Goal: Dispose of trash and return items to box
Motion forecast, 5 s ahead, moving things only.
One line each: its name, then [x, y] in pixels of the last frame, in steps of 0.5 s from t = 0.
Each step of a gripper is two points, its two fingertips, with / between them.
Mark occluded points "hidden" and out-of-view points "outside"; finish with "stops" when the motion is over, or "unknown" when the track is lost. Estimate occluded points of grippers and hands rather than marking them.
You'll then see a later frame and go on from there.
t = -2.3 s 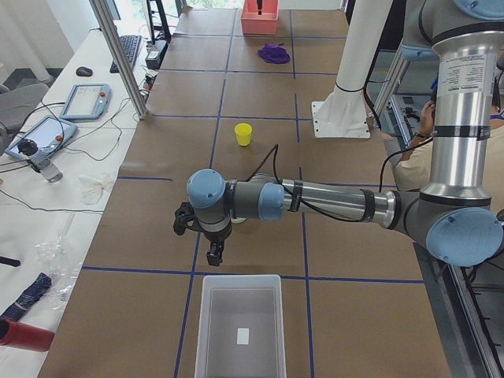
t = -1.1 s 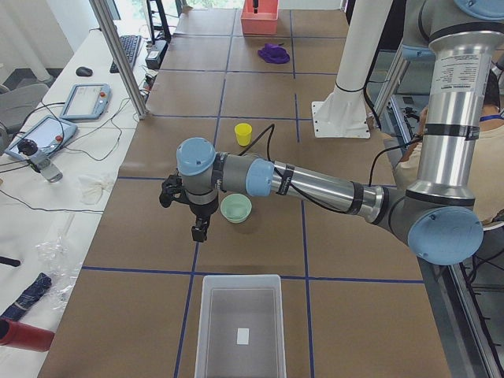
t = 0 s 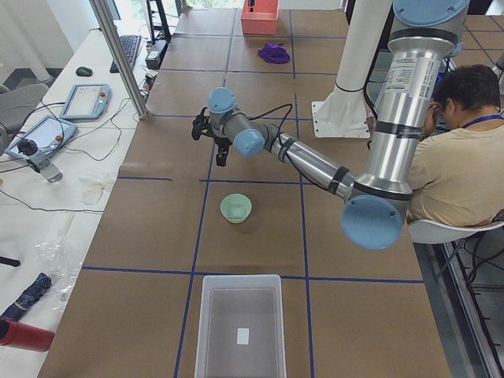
yellow cup: hidden hidden [243, 134] [243, 134] [243, 134] [243, 134] [224, 123] [214, 153] [217, 233] [234, 294] hidden
robot's left gripper: [223, 166]/[228, 146] [245, 143]/[246, 127] [248, 143]/[249, 129] [246, 145]/[248, 130] [245, 147]/[246, 133] [243, 147]/[245, 138] [235, 130]/[235, 129] [203, 145]/[203, 144] [204, 236]/[205, 235] [228, 313]/[228, 312] [246, 319]/[246, 318]

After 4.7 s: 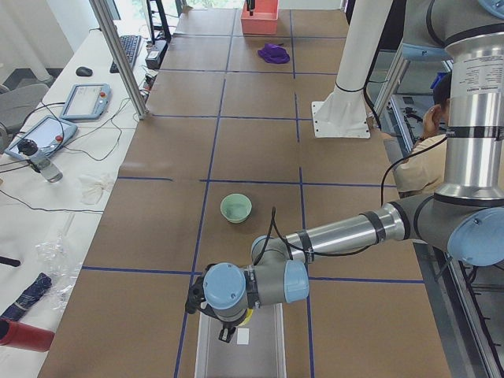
yellow cup: [243, 315] hidden hidden hidden [256, 293] stops
purple cloth: [273, 54] [273, 54] [273, 54] [273, 54] [273, 54] [273, 54] [273, 54] [273, 54] [265, 37] [252, 11] [255, 7]
robot's left gripper: [236, 323]/[237, 322] [248, 313]/[248, 312] [251, 306]/[251, 304] [239, 305]/[247, 284] [210, 273]/[218, 244] [203, 246]/[207, 217] [203, 243]/[208, 215] [208, 233]/[212, 207] [222, 229]/[224, 206] [229, 236]/[231, 214] [229, 239]/[231, 217]
robot's right gripper: [252, 18]/[249, 14] [253, 19]/[250, 15] [253, 22]/[250, 18] [253, 25]/[251, 21] [265, 35]/[265, 32] [276, 47]/[278, 41] [277, 57]/[280, 50] [276, 55]/[276, 53] [263, 25]/[263, 25] outside outside

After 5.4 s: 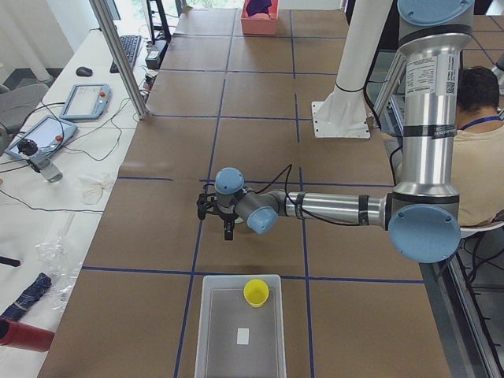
light green bowl: [235, 208] [235, 208] [235, 208] [235, 210] [235, 222] [234, 233] hidden hidden hidden hidden [252, 352]
robot's left gripper: [229, 237]/[230, 215] [231, 235]/[233, 214] [236, 232]/[238, 213] [238, 222]/[238, 221] [235, 206]/[235, 205] [227, 246]/[227, 245] [232, 327]/[232, 326] [237, 362]/[237, 361] [248, 362]/[248, 361] [246, 370]/[251, 352] [219, 336]/[225, 313]
robot's right gripper: outside outside [255, 5]/[252, 1] [247, 10]/[246, 5] [245, 13]/[245, 9] [247, 20]/[247, 16] stops

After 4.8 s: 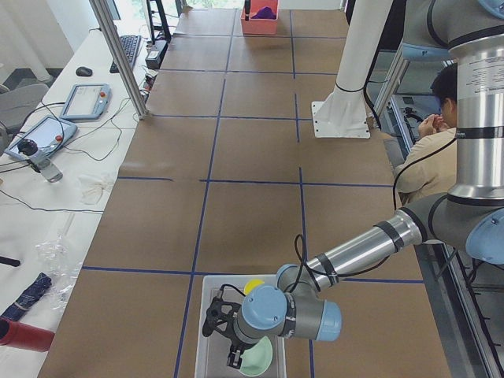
robot's left gripper: [231, 357]/[238, 333] [202, 286]/[208, 265] [211, 226]/[216, 206] [225, 215]/[232, 193] [230, 226]/[240, 202] [229, 224]/[239, 200] [225, 224]/[236, 200] [224, 225]/[235, 201] [229, 255]/[237, 228] [226, 261]/[235, 234] [221, 249]/[230, 223]
robot's right gripper: [247, 23]/[248, 18] [245, 16]/[245, 11] [246, 9]/[245, 4] [243, 7]/[242, 2] [245, 12]/[243, 6] [247, 18]/[245, 13] [246, 22]/[243, 17] [244, 20]/[241, 15] stops

